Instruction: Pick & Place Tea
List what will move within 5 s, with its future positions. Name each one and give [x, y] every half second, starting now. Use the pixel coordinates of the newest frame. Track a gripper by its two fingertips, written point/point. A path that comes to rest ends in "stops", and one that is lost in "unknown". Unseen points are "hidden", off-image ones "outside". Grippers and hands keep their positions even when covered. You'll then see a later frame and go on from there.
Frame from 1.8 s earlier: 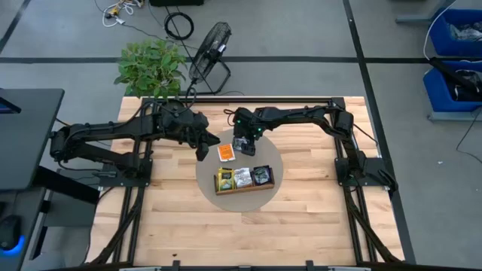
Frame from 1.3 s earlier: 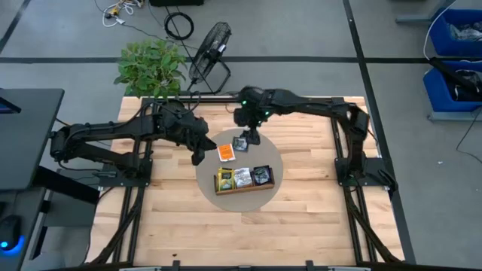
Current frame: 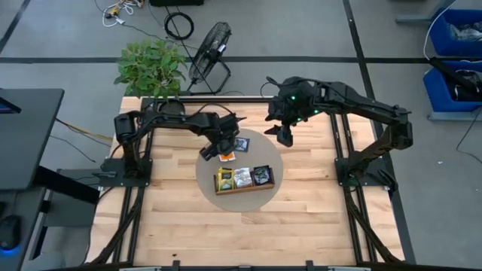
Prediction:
orange and white tea packet: [226, 153] [227, 153] [227, 154] [229, 154] [227, 144] [227, 144] [227, 145] [227, 145] [223, 142] [225, 132] [235, 120]
robot's left gripper: [231, 146]/[222, 154] [230, 152]/[221, 159] [228, 155]/[222, 160] [225, 157]/[225, 158] [224, 148]/[224, 148] [226, 136]/[223, 142] [226, 135]/[221, 146] [223, 141]/[219, 149] [221, 143]/[221, 143] [221, 133]/[221, 133] [233, 123]/[233, 124]
robot's right gripper: [265, 134]/[266, 121] [264, 133]/[265, 121] [264, 133]/[265, 120] [264, 133]/[264, 120] [264, 133]/[264, 120] [264, 133]/[264, 120] [260, 136]/[260, 123] [259, 136]/[259, 124] [259, 136]/[259, 123] [259, 136]/[259, 123] [257, 134]/[256, 121]

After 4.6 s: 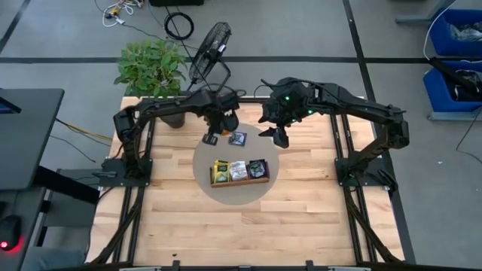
orange and white tea packet: [226, 129] [237, 117] [242, 124] [246, 126] [248, 126] [248, 126] [248, 126] [252, 124] [257, 108] [257, 101] [255, 107]
robot's left gripper: [221, 131]/[221, 132] [236, 122]/[236, 123] [240, 128]/[239, 129] [243, 131]/[243, 132] [245, 129]/[245, 130] [245, 129]/[245, 130] [246, 125]/[245, 127] [243, 116]/[242, 123] [241, 104]/[240, 113] [239, 98]/[240, 106] [235, 109]/[237, 114]
robot's right gripper: [260, 136]/[259, 123] [254, 131]/[253, 119] [252, 129]/[249, 116] [252, 132]/[249, 119] [252, 132]/[249, 119] [251, 130]/[249, 123] [250, 127]/[250, 127] [257, 125]/[257, 125] [257, 102]/[257, 102] [264, 96]/[264, 96] [271, 107]/[271, 107]

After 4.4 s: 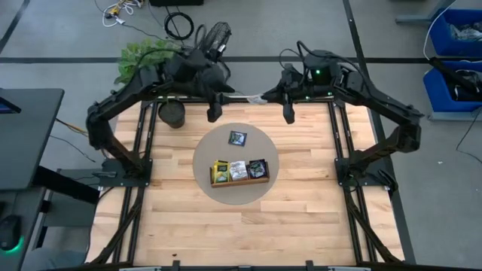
orange and white tea packet: [257, 100] [256, 106] [255, 112] [251, 113] [248, 113] [247, 113] [247, 114] [246, 117] [242, 126] [239, 146] [239, 155]
robot's left gripper: [235, 93]/[237, 101] [238, 111]/[239, 116] [230, 105]/[231, 111] [233, 103]/[235, 113] [234, 104]/[235, 114] [241, 106]/[242, 118] [251, 106]/[253, 115] [248, 110]/[248, 111] [243, 122]/[243, 122] [243, 143]/[243, 143] [241, 150]/[241, 150]
robot's right gripper: [261, 97]/[261, 97] [273, 107]/[273, 107] [261, 108]/[261, 108] [255, 111]/[255, 111] [254, 109]/[254, 109] [254, 108]/[254, 108] [253, 109]/[253, 109] [252, 112]/[252, 112] [260, 120]/[259, 117] [256, 135]/[254, 128] [247, 154]/[244, 144]

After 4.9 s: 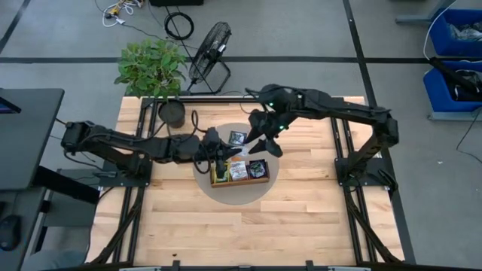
orange and white tea packet: [239, 154] [238, 157] [238, 159] [238, 161] [240, 162] [238, 170] stops
robot's left gripper: [241, 149]/[242, 149] [240, 153]/[240, 153] [240, 153]/[240, 153] [240, 156]/[240, 156] [228, 149]/[229, 151] [218, 138]/[219, 140] stops
robot's right gripper: [250, 153]/[247, 143] [246, 155]/[244, 146] [243, 158]/[241, 153] [243, 156]/[243, 156] [249, 159]/[249, 159] [243, 175]/[243, 175] [242, 173]/[242, 173] [242, 165]/[242, 165] [243, 166]/[243, 166] [243, 163]/[243, 163] [242, 159]/[242, 159]

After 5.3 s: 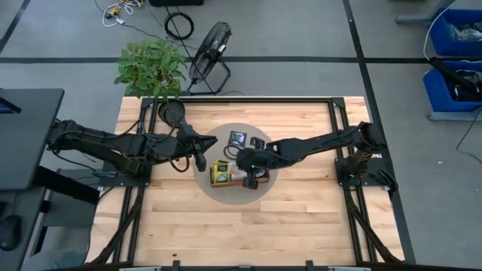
robot's right gripper: [241, 164]/[241, 164] [242, 166]/[242, 166] [245, 174]/[245, 174] [245, 169]/[245, 169] [245, 171]/[245, 171] [244, 174]/[244, 174] [244, 171]/[244, 171] [246, 170]/[246, 170] [246, 167]/[246, 167] [245, 171]/[245, 171] [244, 176]/[244, 176]

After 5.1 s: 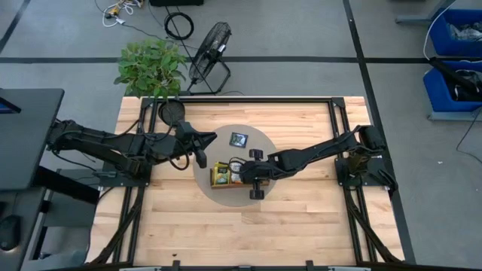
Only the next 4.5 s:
robot's left gripper: [216, 133]/[217, 135] [216, 133]/[217, 135] [216, 133]/[217, 135] [216, 133]/[217, 135] [216, 133]/[217, 135] [216, 129]/[217, 131] [216, 129]/[217, 130] [216, 128]/[217, 129] [217, 130]/[218, 132] [223, 123]/[224, 125]
robot's right gripper: [244, 176]/[244, 176] [244, 175]/[244, 174] [244, 177]/[244, 175] [243, 172]/[243, 164] [246, 142]/[247, 134] [242, 140]/[247, 130] [241, 140]/[249, 132] [241, 142]/[249, 135] [241, 142]/[247, 137] [261, 118]/[266, 112]

